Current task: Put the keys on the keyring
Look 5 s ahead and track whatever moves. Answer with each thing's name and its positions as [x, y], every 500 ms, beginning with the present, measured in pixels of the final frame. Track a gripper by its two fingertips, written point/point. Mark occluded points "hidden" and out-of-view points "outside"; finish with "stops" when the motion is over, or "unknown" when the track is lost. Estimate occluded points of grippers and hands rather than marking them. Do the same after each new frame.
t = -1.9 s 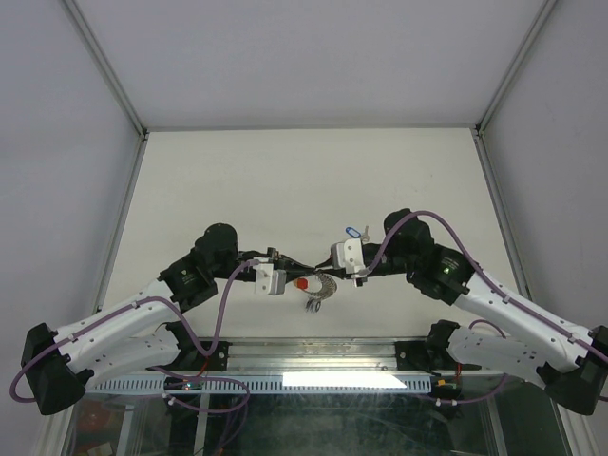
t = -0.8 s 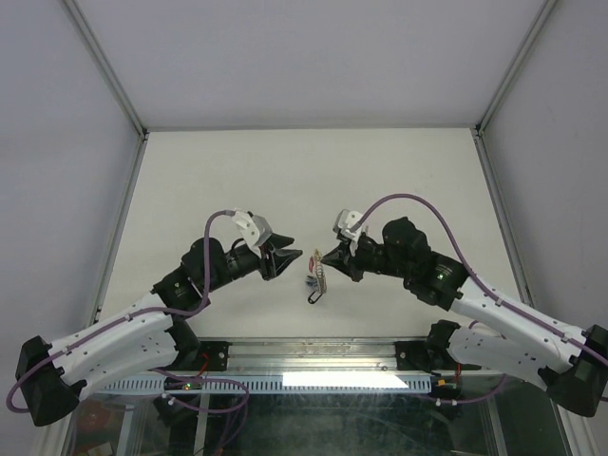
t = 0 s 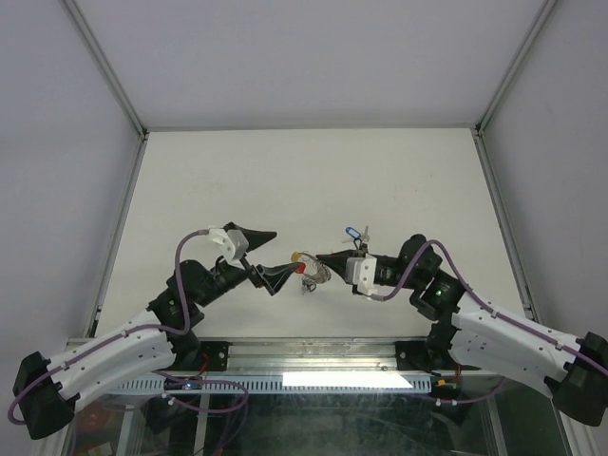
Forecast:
large keyring with clips and tags: [312, 270] [309, 262] [313, 258] [316, 258] [324, 246] [317, 257] [324, 254] [318, 258] [325, 255] [323, 257] [321, 259]
robot's left gripper: [277, 234]/[299, 262] [282, 234]/[297, 256] [276, 230]/[291, 250] [278, 231]/[290, 243] [288, 223]/[297, 235] [310, 228]/[313, 238] [320, 234]/[322, 245] [322, 237]/[323, 243] [323, 239]/[323, 240] [321, 240]/[322, 241] [318, 245]/[318, 246]
robot's right gripper: [315, 258]/[315, 258] [313, 250]/[313, 250] [306, 241]/[306, 241] [315, 245]/[315, 245] [324, 231]/[324, 231] [326, 232]/[326, 232] [324, 235]/[324, 235] [322, 238]/[322, 238] [322, 237]/[322, 237] [320, 240]/[321, 236] [318, 244]/[318, 244]

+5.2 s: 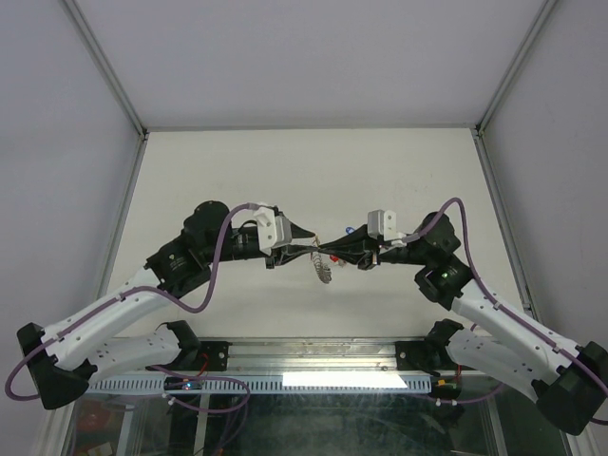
large keyring with clips and tags: [320, 260] [316, 264] [321, 264] [319, 263] [320, 260] [320, 260] [319, 261] [322, 256] [317, 257] [306, 262] [305, 260]
robot's left gripper: [316, 236]/[318, 247] [312, 233]/[314, 248] [319, 241]/[320, 249] [320, 241]/[320, 250] [320, 241]/[320, 250] [319, 242]/[320, 249] [320, 244]/[320, 248] [320, 242]/[320, 243] [318, 244]/[318, 245] [307, 250]/[307, 252] [304, 250]/[304, 251]
robot's right gripper: [318, 248]/[318, 248] [321, 244]/[321, 244] [321, 241]/[321, 241] [320, 241]/[320, 241] [320, 242]/[320, 242] [321, 243]/[321, 243] [319, 243]/[319, 243] [319, 244]/[319, 243] [327, 248]/[329, 235] [331, 247]/[335, 236] [337, 243]/[343, 233]

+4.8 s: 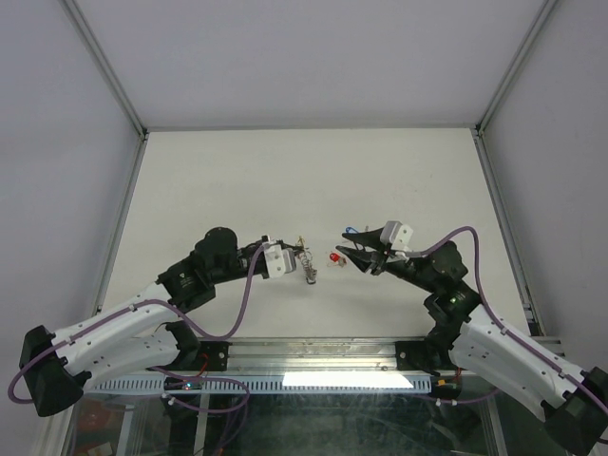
key with red tag: [337, 259] [337, 259] [337, 259] [337, 259] [337, 259] [337, 259] [337, 259] [337, 258] [334, 257] [328, 263] [320, 266]
robot's right gripper: [336, 245]/[341, 235] [335, 243]/[340, 234] [338, 240]/[343, 231] [349, 219]/[355, 217] [343, 255]/[349, 254] [339, 264]/[347, 263] [340, 266]/[347, 266] [343, 264]/[343, 264] [342, 253]/[342, 253] [329, 256]/[329, 256] [320, 261]/[320, 261]

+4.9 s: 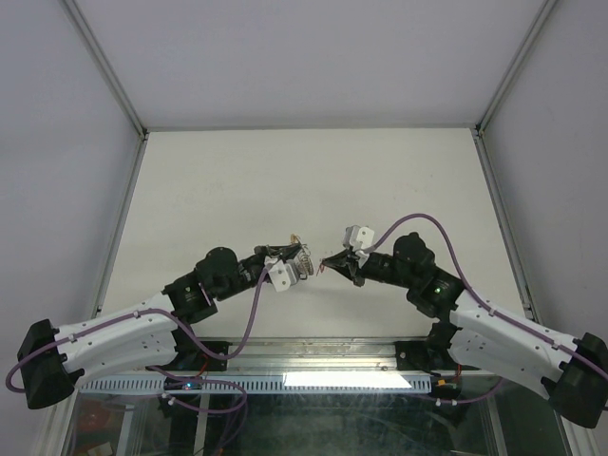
key with red tag: [321, 267] [313, 257] [309, 255] [306, 255] [306, 254] [307, 253] stops
robot's right gripper: [322, 262]/[322, 262] [312, 252]/[312, 252] [307, 249]/[307, 249] [302, 249]/[302, 249] [305, 246]/[305, 246] [306, 244]/[306, 244] [307, 244]/[307, 244] [308, 243]/[308, 243] [310, 240]/[310, 240] [310, 241]/[310, 240] [312, 240]/[316, 234]

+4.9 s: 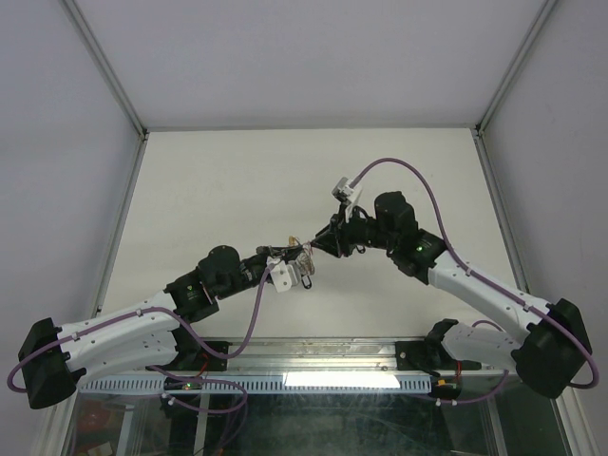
robot's right gripper: [312, 241]/[315, 236] [314, 237]/[317, 232] [319, 248]/[322, 238] [316, 247]/[317, 240] [315, 246]/[316, 239] [313, 250]/[314, 243] [309, 252]/[310, 245] [314, 250]/[316, 243] [313, 252]/[315, 245] [311, 250]/[312, 243] [307, 253]/[308, 246]

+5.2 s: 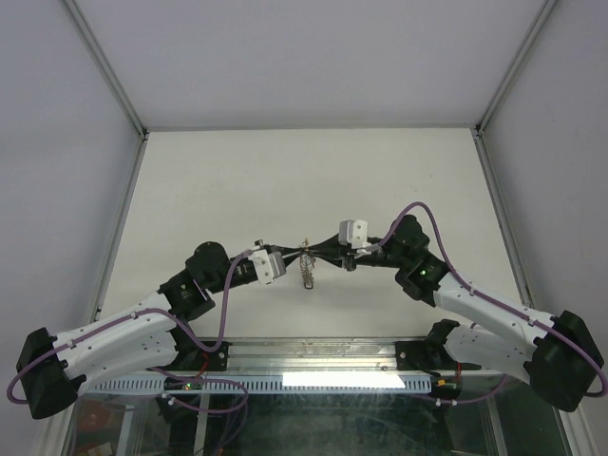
large keyring with clips and tags: [307, 263] [313, 261] [328, 260] [340, 262] [350, 258] [340, 261] [331, 261] [324, 260] [325, 258] [326, 258] [315, 261]
key with red tag: [312, 259] [321, 255] [337, 259] [352, 259] [365, 256] [352, 257] [343, 257] [337, 257] [337, 257] [335, 258] [327, 253]
robot's left gripper: [307, 249]/[307, 250] [305, 239]/[309, 250] [310, 231]/[315, 244] [305, 228]/[310, 241] [288, 223]/[293, 233] [295, 226]/[299, 236] [318, 238]/[320, 246] [325, 236]/[327, 248] [327, 242]/[327, 245] [326, 243]/[327, 244] [317, 242]/[317, 243]
robot's right gripper: [307, 252]/[307, 249] [313, 246]/[313, 246] [333, 247]/[333, 247] [357, 249]/[357, 249] [377, 242]/[377, 242] [349, 245]/[349, 245] [340, 243]/[340, 243] [332, 243]/[332, 243] [330, 245]/[330, 245] [329, 245]/[329, 245] [324, 234]/[329, 221]

